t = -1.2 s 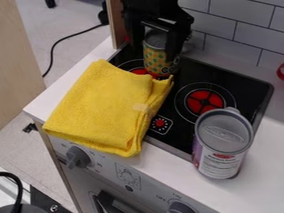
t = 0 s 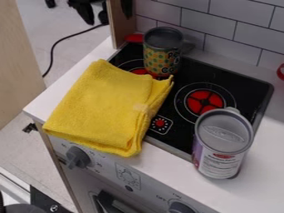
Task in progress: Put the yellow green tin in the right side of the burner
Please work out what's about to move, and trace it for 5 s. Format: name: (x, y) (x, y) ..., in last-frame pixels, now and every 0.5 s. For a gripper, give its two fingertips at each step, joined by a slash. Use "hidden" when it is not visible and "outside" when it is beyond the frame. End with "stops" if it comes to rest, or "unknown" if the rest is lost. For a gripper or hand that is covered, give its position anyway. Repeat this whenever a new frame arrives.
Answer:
yellow green tin: (162, 52) (162, 52) (162, 52) (162, 52) (163, 53) (169, 57) (188, 68) (210, 79) (236, 91) (258, 107) (263, 111)
black robot gripper: (91, 24)/(128, 19) (104, 25)/(140, 17) (114, 26)/(148, 18) (118, 29)/(149, 22) (127, 40)/(157, 32) (141, 55)/(168, 46) (159, 72)/(185, 61) (179, 81)/(205, 70) (203, 90)/(229, 79) (224, 103)/(250, 91) (213, 94)/(242, 83)

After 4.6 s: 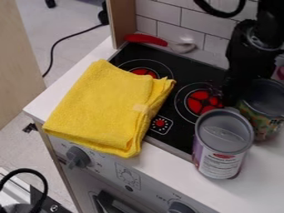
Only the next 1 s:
black robot gripper: (228, 106)/(254, 93) (209, 91)/(239, 81) (190, 75)/(225, 69)

